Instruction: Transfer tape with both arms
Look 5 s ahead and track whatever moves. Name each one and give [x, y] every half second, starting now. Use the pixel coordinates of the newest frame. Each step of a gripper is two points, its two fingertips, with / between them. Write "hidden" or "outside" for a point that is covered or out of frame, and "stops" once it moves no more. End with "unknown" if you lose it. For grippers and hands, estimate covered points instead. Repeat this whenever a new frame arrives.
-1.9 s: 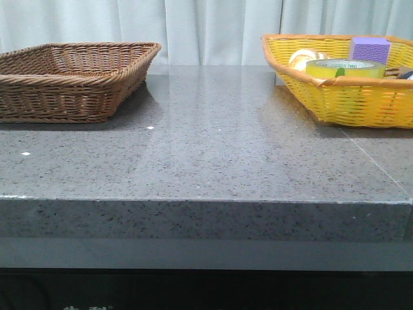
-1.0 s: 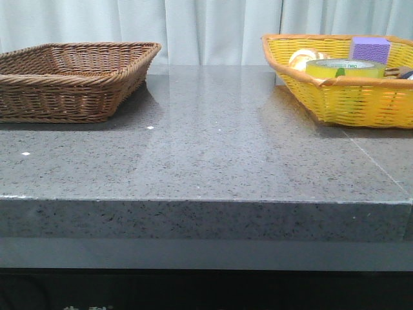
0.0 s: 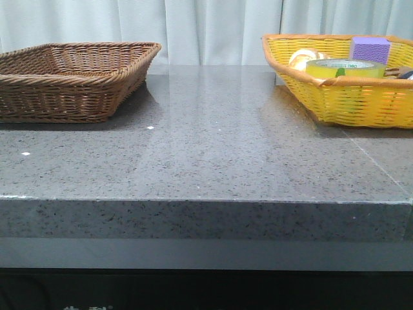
yellow tape roll: [345, 80] [345, 80] [345, 80] [345, 80] [345, 80] [345, 80] [345, 74] [341, 40] [338, 7] [234, 6] [205, 79]
robot's right gripper: outside outside outside outside outside [395, 7]/outside [356, 54]/[384, 55] [354, 82]/[368, 82] [363, 17]/[377, 18] outside [216, 83]/[229, 80]

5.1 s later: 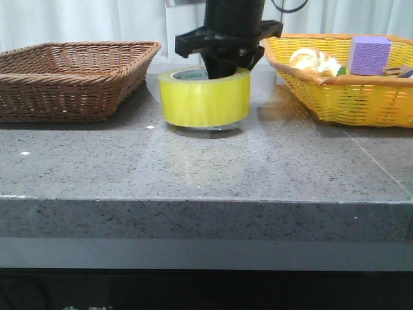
yellow tape roll: [205, 98] [204, 105] [204, 107] [204, 107] [204, 107] [204, 107] [204, 107] [204, 106] [188, 86] [137, 29] [72, 21]
robot's left gripper: outside outside outside outside outside outside/[162, 2] [207, 65]/[224, 79] [213, 113]/[227, 126] [213, 105]/[220, 110] [183, 9]/[194, 12] [95, 25]/[106, 27]
robot's right gripper: [219, 93]/[232, 89] [205, 52]/[230, 48] outside outside outside stops

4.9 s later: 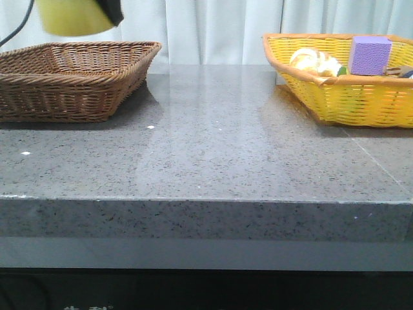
yellow tape roll: [75, 12] [60, 67] [64, 74] stops
robot's left gripper: [100, 15]/[111, 17] [82, 67]/[97, 70] [84, 28]/[108, 29] outside outside outside outside outside outside stops

